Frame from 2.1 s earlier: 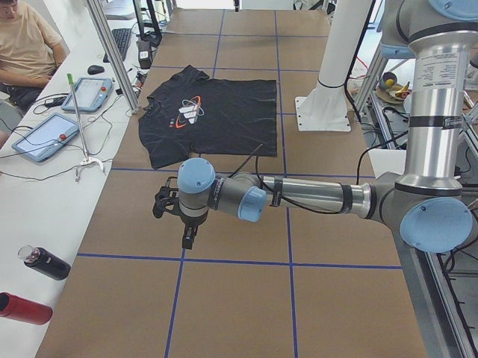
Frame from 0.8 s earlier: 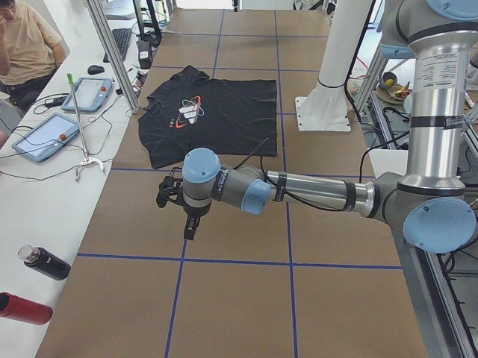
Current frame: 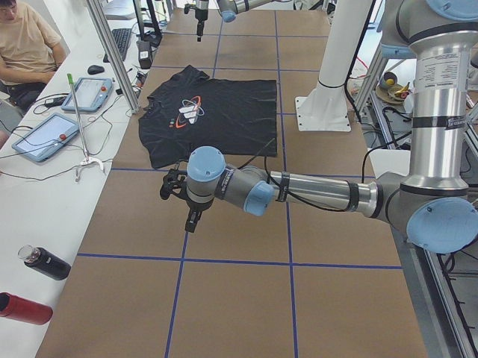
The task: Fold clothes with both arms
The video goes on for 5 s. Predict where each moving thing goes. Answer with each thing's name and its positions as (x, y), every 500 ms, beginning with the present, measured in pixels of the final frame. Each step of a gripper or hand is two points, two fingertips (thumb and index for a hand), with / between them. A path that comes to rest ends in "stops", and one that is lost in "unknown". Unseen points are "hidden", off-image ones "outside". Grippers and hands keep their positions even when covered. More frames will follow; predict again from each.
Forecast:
robot's left gripper: (192, 226)/(201, 202) (191, 226)/(201, 202) (190, 226)/(200, 201) (190, 225)/(200, 201) (190, 224)/(200, 200) (190, 225)/(200, 200) (190, 223)/(200, 199) (189, 222)/(200, 198) (182, 211)/(194, 189) (163, 187)/(174, 168) (161, 172)/(171, 155)
robot's right gripper: (198, 45)/(199, 39) (187, 60)/(188, 52) (183, 66)/(185, 59) (185, 68)/(187, 62) (187, 67)/(188, 63) (187, 66)/(187, 66) (189, 71)/(189, 71) (185, 83)/(185, 83) (182, 89)/(182, 88) (183, 91)/(186, 87) (199, 79)/(203, 74)

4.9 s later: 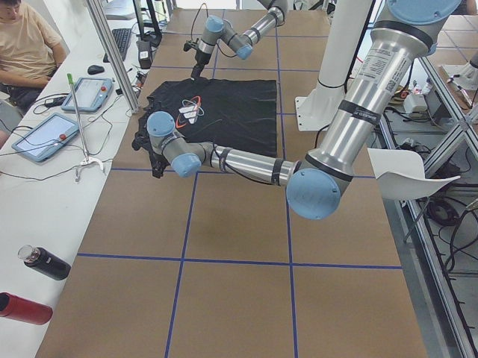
robot's left gripper: (161, 174)/(171, 156) (155, 171)/(164, 156) (152, 172)/(156, 159) (152, 170)/(155, 161) (153, 170)/(156, 163) (155, 170)/(157, 163) (155, 169)/(157, 163) (155, 168)/(156, 165) (154, 156)/(155, 156) (162, 134)/(162, 134) (164, 124)/(164, 124)
robot's right gripper: (192, 84)/(197, 78) (214, 65)/(218, 61) (217, 61)/(221, 56) (216, 63)/(220, 57) stops

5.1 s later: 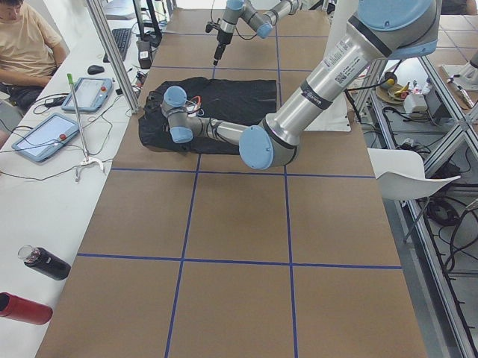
robot's left gripper: (162, 122)/(162, 122) (166, 119)/(166, 118) (175, 119)/(175, 108) (191, 117)/(193, 99) (197, 120)/(198, 101) (196, 121)/(197, 102) (195, 122)/(197, 103) (196, 122)/(197, 103) (196, 124)/(197, 105) stops
robot's right gripper: (215, 66)/(219, 60) (215, 67)/(219, 61) (214, 66)/(218, 61) (224, 70)/(231, 65) (252, 75)/(260, 70) (268, 83)/(276, 78) (271, 82)/(278, 78) (272, 83)/(278, 79) (274, 83)/(279, 80) stops

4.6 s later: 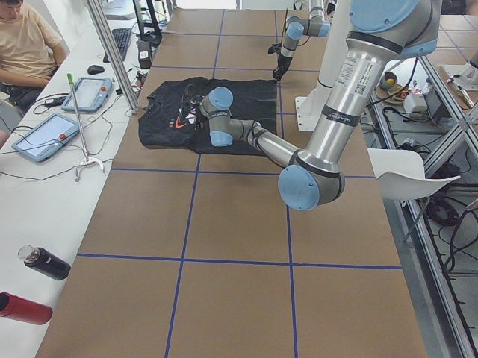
black printed T-shirt: (209, 116) (212, 115) (214, 114) (217, 112) (218, 112) (219, 111) (219, 110) stops
robot's left gripper: (195, 127)/(196, 108) (196, 127)/(197, 108) (209, 128)/(208, 109) (243, 136)/(237, 118) (268, 143)/(260, 129) (279, 149)/(273, 139) (283, 151)/(277, 142) (285, 152)/(279, 144) (285, 152)/(280, 145) (284, 150)/(281, 146) (283, 145)/(283, 145)
robot's right gripper: (276, 83)/(277, 81) (277, 81)/(277, 81) (280, 76)/(280, 76) (286, 72)/(286, 72) stops

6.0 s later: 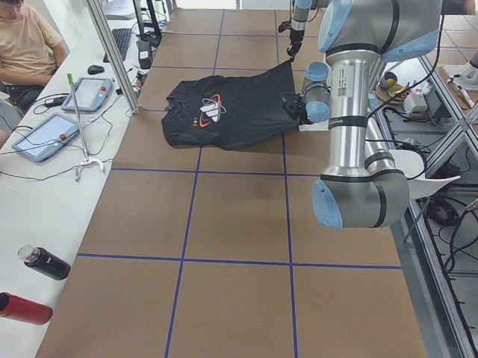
black printed T-shirt: (229, 108) (223, 108) (217, 108) (209, 107) (205, 108) (203, 110) (201, 111) (199, 112) stops
human hand on the left: (49, 78)/(51, 82) (49, 78)/(51, 82) (49, 78)/(51, 82) (49, 78)/(51, 82) (48, 78)/(49, 83) (42, 80)/(42, 86) (30, 84)/(30, 91) (19, 88)/(18, 96) (15, 87)/(15, 95) stops
human hand on the right: outside outside outside outside outside outside outside (50, 74)/(52, 78) (41, 74)/(43, 80) (32, 74)/(33, 81) (37, 74)/(38, 81)
robot's left gripper: (300, 124)/(300, 124) (288, 112)/(288, 112) (258, 110)/(258, 110) (222, 118)/(222, 117) (204, 124)/(204, 124) (182, 126)/(182, 126) (175, 140)/(175, 140) (172, 144)/(172, 144) (168, 144)/(168, 144) (167, 149)/(166, 147) (167, 153)/(165, 146)
robot's right gripper: (291, 62)/(291, 62) (282, 54)/(282, 54) (256, 47)/(256, 47) (229, 46)/(229, 46) (212, 51)/(212, 51) (200, 59)/(200, 59) (191, 65)/(191, 65) (188, 70)/(188, 70) (188, 70)/(188, 70) (188, 71)/(188, 71) (183, 73)/(186, 72)

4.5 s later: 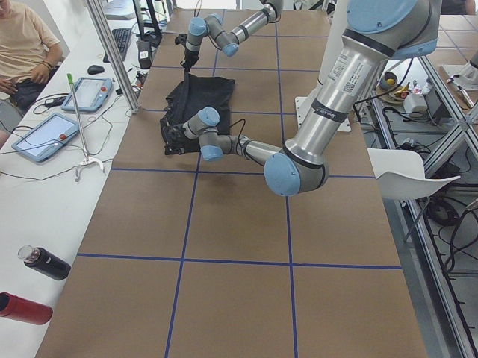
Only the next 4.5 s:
human hand on the left: (14, 84)/(16, 92) (15, 85)/(16, 93) (16, 87)/(16, 95) (15, 90)/(16, 99) (14, 93)/(16, 102) (14, 90)/(15, 99) (14, 86)/(14, 95) (19, 60)/(24, 66) (22, 38)/(32, 40) (19, 36)/(28, 37)
human hand on the right: (31, 74)/(33, 81) (36, 74)/(37, 81) (41, 75)/(42, 81) (41, 75)/(43, 81) (42, 76)/(43, 82) (41, 76)/(43, 82) (41, 75)/(42, 81) (27, 55)/(25, 60) (15, 37)/(9, 40) (16, 35)/(10, 36)
robot's right gripper: (188, 71)/(188, 71) (183, 73)/(186, 72) (188, 74)/(195, 71) (212, 72)/(219, 71) (224, 79)/(231, 78) (229, 83)/(236, 81) (234, 83)/(240, 81) (236, 83)/(239, 82) (238, 82)/(238, 82) (239, 79)/(239, 79)

